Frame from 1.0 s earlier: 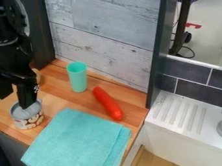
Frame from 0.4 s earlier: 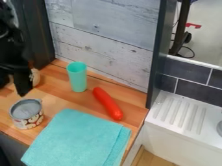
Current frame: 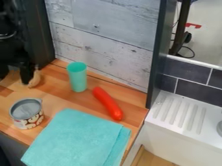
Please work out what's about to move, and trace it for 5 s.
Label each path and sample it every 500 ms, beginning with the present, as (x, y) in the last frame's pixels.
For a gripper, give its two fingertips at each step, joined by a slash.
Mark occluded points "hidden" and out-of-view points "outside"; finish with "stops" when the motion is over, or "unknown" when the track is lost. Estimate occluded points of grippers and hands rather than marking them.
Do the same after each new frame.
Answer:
tan potato: (32, 78) (32, 78) (32, 78) (30, 77) (29, 75) (25, 77) (17, 80) hidden hidden hidden hidden
black robot gripper: (1, 80)/(26, 84) (1, 73)/(24, 74) (9, 76)/(32, 74) (14, 82)/(36, 78) (18, 85)/(40, 80) (17, 86)/(33, 83) (10, 89)/(24, 87) outside outside outside outside

